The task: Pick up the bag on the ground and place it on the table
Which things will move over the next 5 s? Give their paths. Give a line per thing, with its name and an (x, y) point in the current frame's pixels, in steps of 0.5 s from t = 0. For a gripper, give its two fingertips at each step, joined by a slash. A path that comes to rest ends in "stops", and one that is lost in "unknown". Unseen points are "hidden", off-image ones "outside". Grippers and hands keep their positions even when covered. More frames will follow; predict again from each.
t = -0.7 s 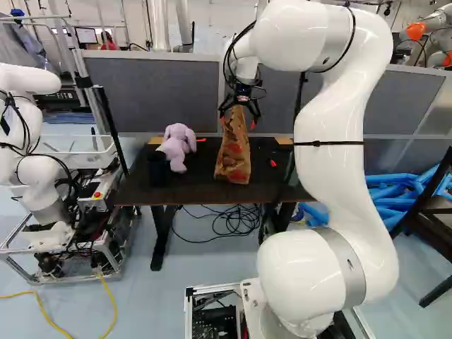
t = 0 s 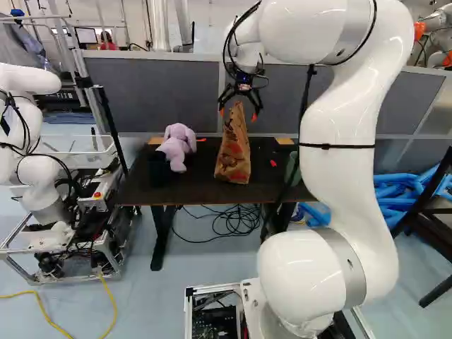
robot's right gripper: (224, 118)/(251, 122) (225, 114)/(255, 118) (227, 110)/(260, 114) stops

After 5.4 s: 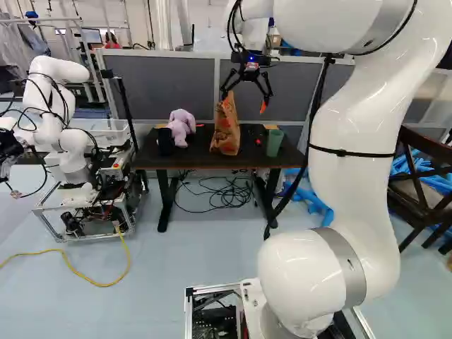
robot's right gripper: (228, 110)/(260, 114) (227, 112)/(259, 116) (227, 116)/(258, 120) (227, 121)/(256, 125) (227, 127)/(256, 131) (228, 133)/(256, 136) (229, 139)/(257, 141) (231, 143)/(259, 145) (232, 147)/(261, 147) (233, 150)/(263, 150) (234, 152)/(264, 151)

